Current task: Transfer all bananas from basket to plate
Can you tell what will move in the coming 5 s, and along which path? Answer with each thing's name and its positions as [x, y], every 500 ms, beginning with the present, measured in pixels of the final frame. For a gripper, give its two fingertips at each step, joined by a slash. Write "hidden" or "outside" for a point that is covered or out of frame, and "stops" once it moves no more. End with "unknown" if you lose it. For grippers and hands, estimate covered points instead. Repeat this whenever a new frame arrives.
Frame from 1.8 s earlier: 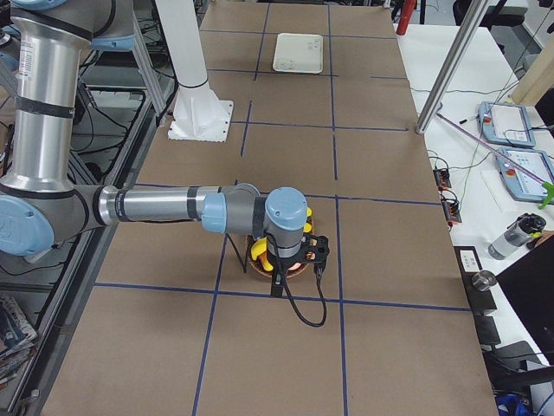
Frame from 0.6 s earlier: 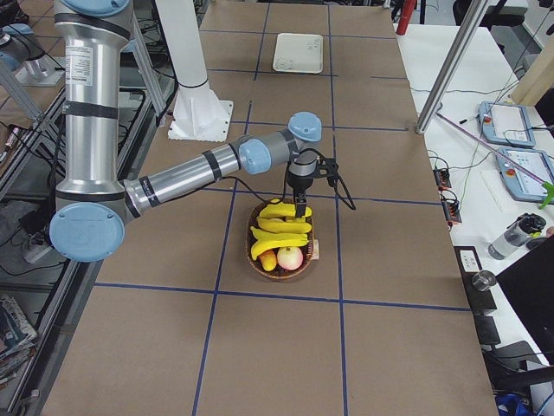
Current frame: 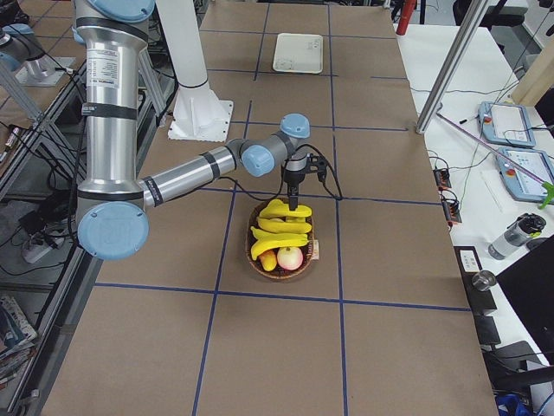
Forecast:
yellow banana: [286, 211] [286, 211] [288, 201] [293, 185] [298, 169] [302, 152] [306, 133] [310, 115] [303, 106] [296, 97] [294, 92]
robot's left gripper: outside outside/[293, 1] outside/[292, 2] outside/[292, 2] outside/[297, 1] outside/[315, 2] [321, 19]/[314, 23] [310, 56]/[302, 56] [295, 77]/[283, 74] [285, 86]/[271, 81] [284, 88]/[269, 82]
robot's right gripper: [291, 190]/[292, 210] [288, 200]/[288, 217] [287, 204]/[288, 215] [290, 197]/[290, 206] [297, 177]/[296, 187] [308, 143]/[306, 153] [309, 126]/[306, 135] [308, 111]/[306, 120] [305, 100]/[302, 109] [301, 94]/[298, 103] [296, 90]/[294, 99]

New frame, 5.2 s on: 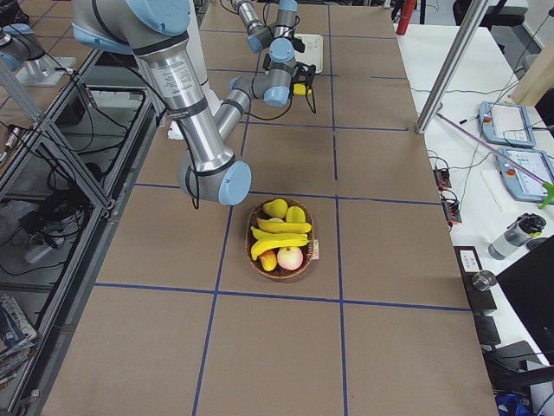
yellow banana: [293, 89] [293, 88] [293, 88] [293, 88] [300, 80] [310, 68] [313, 51] [313, 40] [311, 36] [310, 31] [307, 29]
robot's left gripper: [282, 88]/[269, 83] [280, 89]/[267, 84] [277, 90]/[269, 87] [276, 89]/[270, 87] [278, 88]/[273, 86] [295, 77]/[292, 76] [307, 55]/[306, 56] [304, 42]/[303, 44] [302, 39]/[301, 41] [301, 36]/[299, 39] [296, 28]/[294, 31]
robot's right gripper: [294, 86]/[292, 95] [294, 84]/[291, 93] [294, 83]/[291, 93] [296, 82]/[292, 94] [299, 75]/[293, 95] [304, 85]/[298, 105] [306, 93]/[299, 113] [306, 97]/[299, 116] [306, 100]/[298, 119] stops

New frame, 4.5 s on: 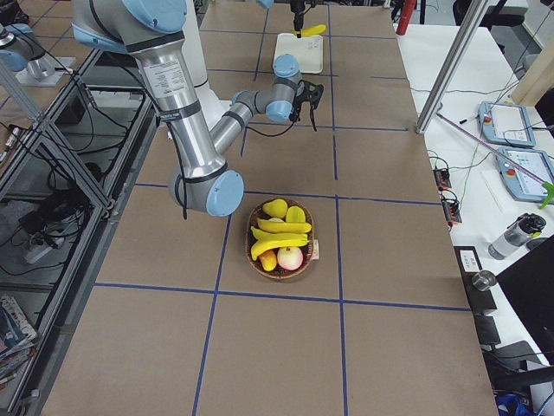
yellow banana: [310, 31] [307, 29] [305, 27] [305, 33] [305, 39] stops
robot's right gripper: [306, 101]/[298, 120] [305, 101]/[298, 120] [305, 102]/[297, 120] [305, 102]/[298, 120] [305, 102]/[297, 121] [307, 104]/[299, 123] [296, 119]/[290, 137] [282, 152]/[279, 169] [275, 174]/[274, 192] [271, 193]/[270, 215] [270, 207]/[266, 230]

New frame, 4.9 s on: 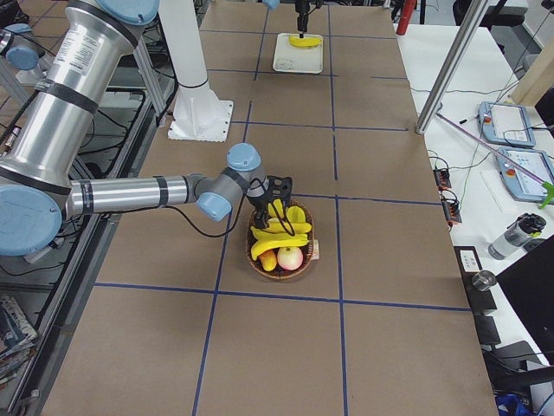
yellow banana: [284, 227] [285, 227] [286, 227] [289, 219] [292, 209] [296, 199] [306, 181] [313, 159] [315, 138] [317, 117] [311, 114]
robot's left gripper: [305, 33]/[302, 39] [306, 33]/[302, 39] [306, 33]/[302, 39] [306, 33]/[302, 39] [305, 33]/[302, 39] [306, 34]/[302, 39] [308, 38]/[306, 43] [310, 47]/[313, 49] [308, 54]/[315, 54] [305, 64]/[316, 62] [302, 77]/[314, 76]
robot's right gripper: [270, 204]/[267, 227] [270, 215]/[265, 238] [274, 212]/[270, 234] [276, 213]/[272, 232] [275, 215]/[274, 226] [277, 203]/[276, 213] [292, 180]/[290, 190] [303, 155]/[301, 165] [306, 129]/[303, 138] [302, 117]/[299, 125] [299, 111]/[296, 118]

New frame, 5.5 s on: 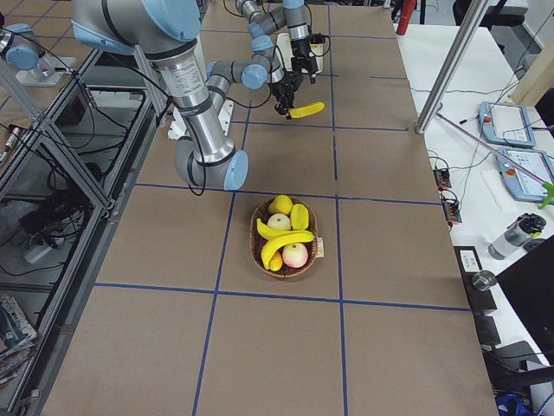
yellow banana: [306, 111] [302, 107] [299, 105] [299, 104] [299, 105] [297, 103] [297, 102] [297, 100] [301, 92] [306, 83] [306, 68]
robot's left gripper: [302, 84]/[313, 86] [305, 90]/[317, 93] [302, 95]/[314, 97] [298, 100]/[308, 103] [299, 102]/[307, 104] [300, 101]/[308, 104] [301, 102]/[308, 104] [303, 101]/[307, 102] [305, 100]/[309, 101] [312, 83]/[316, 84] [310, 66]/[313, 68]
robot's right gripper: [292, 113]/[289, 119] [288, 111]/[285, 117] [287, 107]/[285, 113] [287, 107]/[284, 113] [286, 108]/[284, 115] [285, 106]/[283, 113] [284, 106]/[282, 112] [283, 105]/[281, 113] [285, 89]/[280, 104] [291, 93]/[286, 107] [294, 99]/[289, 113]

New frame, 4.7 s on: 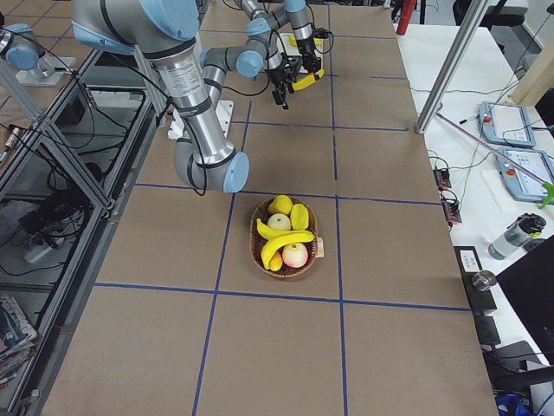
yellow banana: [307, 81] [305, 63] [304, 50] stops
robot's left gripper: [313, 78]/[317, 79] [309, 60]/[312, 62] [314, 45]/[316, 48] [316, 46]/[318, 49] [314, 43]/[316, 46] [313, 35]/[319, 40] [317, 35]/[321, 38] [315, 41]/[317, 44] [314, 43]/[316, 46] stops
robot's right gripper: [293, 95]/[287, 110] [295, 101]/[289, 115] [294, 106]/[288, 120] [293, 106]/[288, 120] [293, 106]/[287, 120] [293, 106]/[288, 120] [286, 115]/[282, 129] [283, 139]/[281, 153] [279, 158]/[283, 171] [278, 182]/[288, 194] [275, 197]/[288, 209]

